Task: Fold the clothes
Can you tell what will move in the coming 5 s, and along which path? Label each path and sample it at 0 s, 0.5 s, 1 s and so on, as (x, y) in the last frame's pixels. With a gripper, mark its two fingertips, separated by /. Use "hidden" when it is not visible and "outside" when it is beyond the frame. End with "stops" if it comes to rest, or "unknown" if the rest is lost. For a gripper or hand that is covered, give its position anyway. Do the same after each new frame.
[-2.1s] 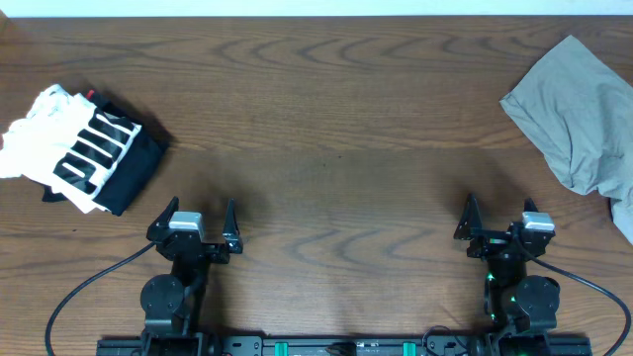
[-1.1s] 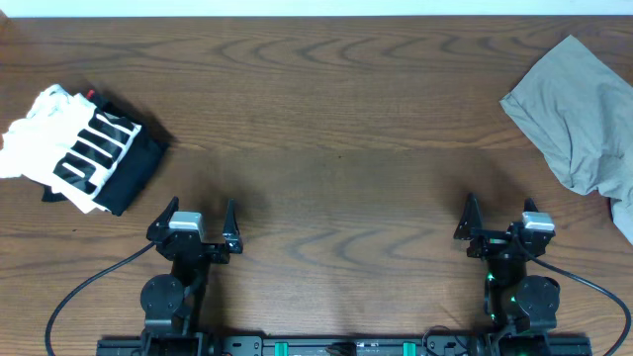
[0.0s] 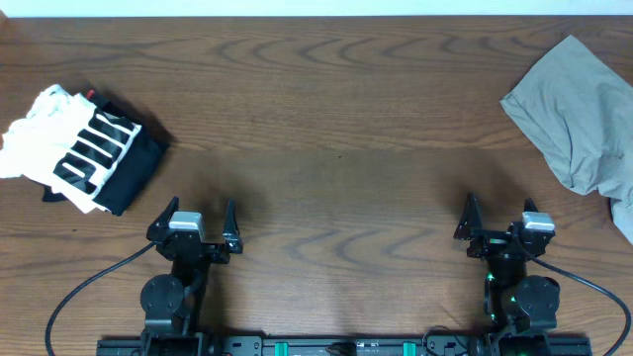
khaki shorts: (587, 125) (587, 125) (587, 125) (587, 125) (587, 125) (587, 125) (579, 128) (526, 143) (460, 163) (427, 174) (427, 174)
robot's left gripper: (181, 200)/(234, 204) (182, 201)/(233, 203) (177, 191)/(230, 191) (182, 196)/(233, 192) (182, 196)/(233, 192) (183, 196)/(234, 192) (183, 196)/(235, 192) (183, 195)/(234, 191) (183, 195)/(234, 191) (201, 187)/(249, 185) (268, 178)/(306, 175)
robot's right gripper: (471, 195)/(524, 200) (465, 195)/(518, 198) (476, 177)/(532, 184) (461, 143)/(516, 144) (533, 81)/(533, 81) (548, 101)/(548, 101) (542, 125)/(542, 125) (446, 141)/(446, 141) (361, 192)/(361, 192) (347, 188)/(361, 184) (412, 144)/(438, 140)

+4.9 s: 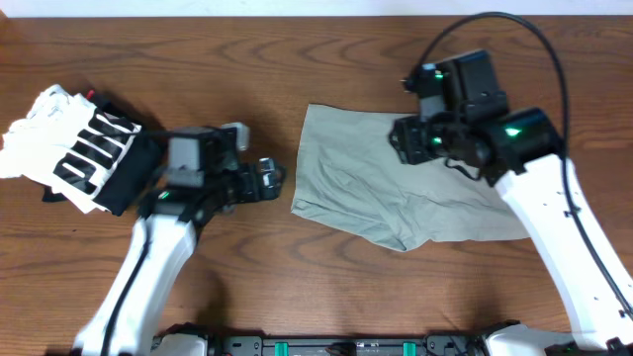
khaki shorts: (427, 174) (427, 174) (421, 176) (392, 178) (390, 178) (390, 178) (390, 178) (404, 180) (419, 182) (433, 184) (409, 186)
robot's left gripper: (251, 174)/(290, 172) (297, 193)/(324, 189) (313, 198)/(314, 198) (274, 195)/(275, 195) (274, 195)/(275, 195) (274, 196)/(275, 196) (274, 196)/(275, 196) (263, 198)/(288, 189) (260, 201)/(290, 191) (260, 203)/(290, 193) (255, 208)/(285, 196)
robot's right gripper: (394, 139)/(421, 133) (433, 146)/(457, 144) (477, 151)/(503, 153) (502, 193)/(533, 207) (523, 233)/(545, 256) (506, 221)/(523, 244) (509, 212)/(522, 230) (517, 214)/(517, 214) (557, 182)/(557, 182) (577, 174)/(577, 174) (499, 125)/(499, 125)

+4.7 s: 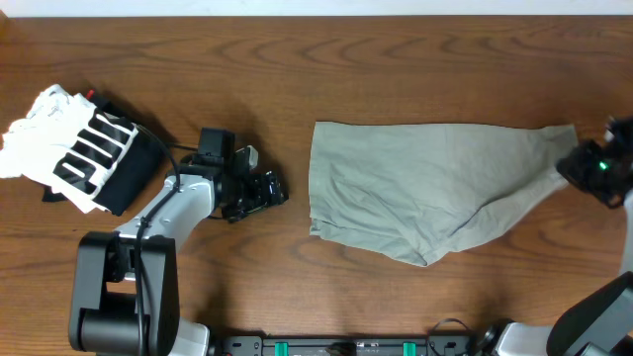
khaki shorts: (430, 184) (391, 188) (366, 192) (357, 195) (348, 199) (341, 201) (336, 202) (329, 203) (313, 209) (298, 216) (290, 220)
robot's left gripper: (259, 207)/(289, 196) (254, 208)/(284, 195) (254, 208)/(284, 195) (257, 207)/(277, 198) (281, 206)/(281, 206) (283, 209)/(283, 209) (282, 209)/(284, 209) (274, 212)/(275, 211) (255, 214)/(282, 201) (245, 216)/(282, 199) (215, 211)/(257, 195)
robot's right gripper: (559, 160)/(559, 160) (430, 126)/(430, 126) (340, 165)/(340, 165) (316, 170)/(316, 170) (315, 170)/(315, 170) (302, 177)/(302, 177) (283, 187)/(283, 187) (283, 189)/(284, 189) (287, 187)/(287, 186) stops

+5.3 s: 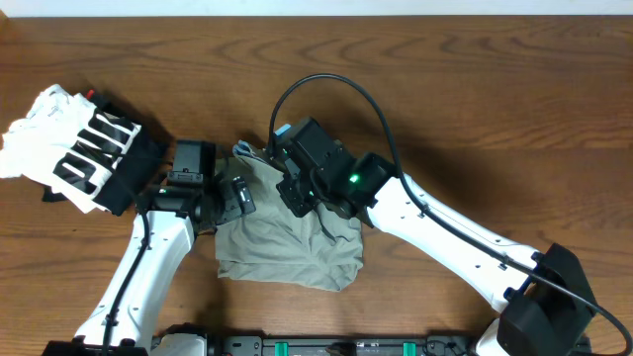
khaki shorts: (290, 220) (288, 219) (288, 218) (288, 218) (304, 215) (312, 215) (300, 200) (262, 170) (170, 91) (118, 88) (86, 106)
robot's left gripper: (203, 215)/(247, 199) (167, 204)/(212, 181) (186, 208)/(229, 188) (211, 211)/(250, 194) (247, 197)/(265, 187) (267, 197)/(267, 196) (250, 163)/(251, 162) (231, 141)/(232, 141) (154, 72)/(156, 72) (69, 61)/(71, 61) (18, 93)/(19, 92)
robot's right gripper: (287, 185)/(288, 185) (258, 207)/(270, 191) (319, 168)/(337, 157) (348, 171)/(367, 163) (350, 172)/(369, 165) (387, 171)/(405, 167) (429, 159)/(448, 157) (436, 160)/(455, 159) stops

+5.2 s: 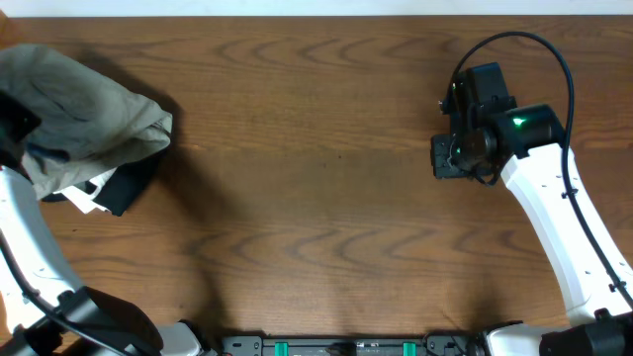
khaki shorts: (79, 119) (85, 129) (89, 133) (91, 133) (87, 135) (85, 137) stops
robot's left gripper: outside/(1, 108) outside outside/(17, 63) (69, 168)/(89, 127) (70, 185)/(91, 143) (99, 112)/(151, 93) (175, 129)/(228, 127) (169, 164)/(226, 172) (182, 201)/(235, 207) stops
robot's right gripper: (436, 163)/(456, 162) (436, 163)/(457, 162) (435, 160)/(456, 159) (435, 160)/(456, 159) (435, 160)/(456, 159) (416, 118)/(459, 116) (438, 114)/(480, 114) (459, 167)/(515, 173) (452, 232)/(504, 239) (465, 251)/(518, 262) (485, 225)/(540, 237)

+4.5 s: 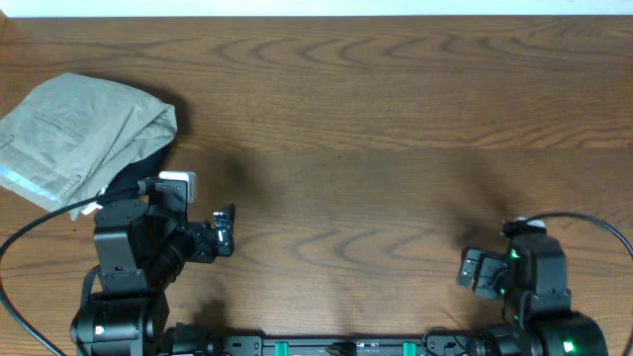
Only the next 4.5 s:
robot's left gripper: (182, 201)/(235, 207) (182, 201)/(235, 207) (182, 201)/(235, 207) (182, 201)/(235, 207) (182, 201)/(235, 207) (182, 201)/(235, 207) (178, 217)/(232, 224) (177, 199)/(231, 205) (172, 200)/(225, 203) (172, 200)/(225, 203)
robot's right gripper: (465, 251)/(518, 262) (485, 225)/(540, 237) (479, 194)/(532, 201) (475, 196)/(531, 199) stops

